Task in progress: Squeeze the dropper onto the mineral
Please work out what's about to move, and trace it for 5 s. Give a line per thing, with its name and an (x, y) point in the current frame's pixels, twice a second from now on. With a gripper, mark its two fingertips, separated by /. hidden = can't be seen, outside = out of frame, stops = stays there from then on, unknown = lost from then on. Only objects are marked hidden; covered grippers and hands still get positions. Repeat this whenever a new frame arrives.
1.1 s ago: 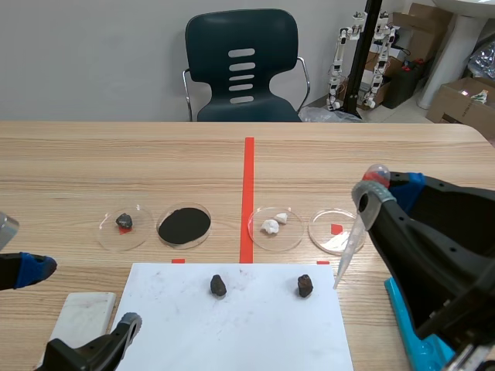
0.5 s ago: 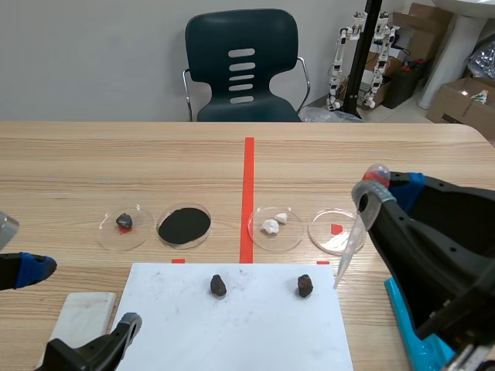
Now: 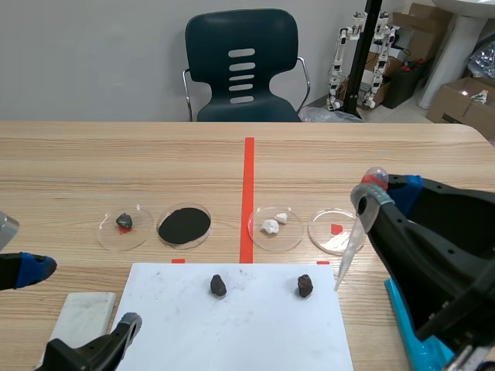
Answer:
clear plastic dropper with red tape: (360, 219) (360, 173) (322, 140) (297, 152) (280, 162) (277, 173) stops
right gripper: (360, 193)/(379, 185) (360, 148)/(377, 141) (320, 119)/(333, 114) (293, 131)/(304, 128) (273, 140)/(284, 137) (271, 151)/(282, 148) (269, 151)/(279, 149) stops

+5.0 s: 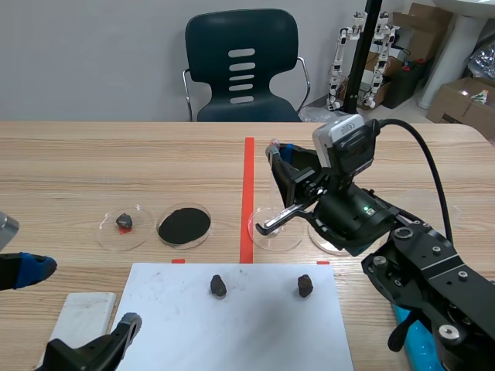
clear plastic dropper with red tape: (274, 173) (274, 156) (288, 143) (331, 183) (339, 248) (331, 272) stops
right gripper: (269, 151)/(277, 149) (269, 134)/(278, 132) (286, 120)/(297, 117) (332, 158)/(349, 153) (338, 222)/(359, 215) (330, 246)/(351, 238) stops

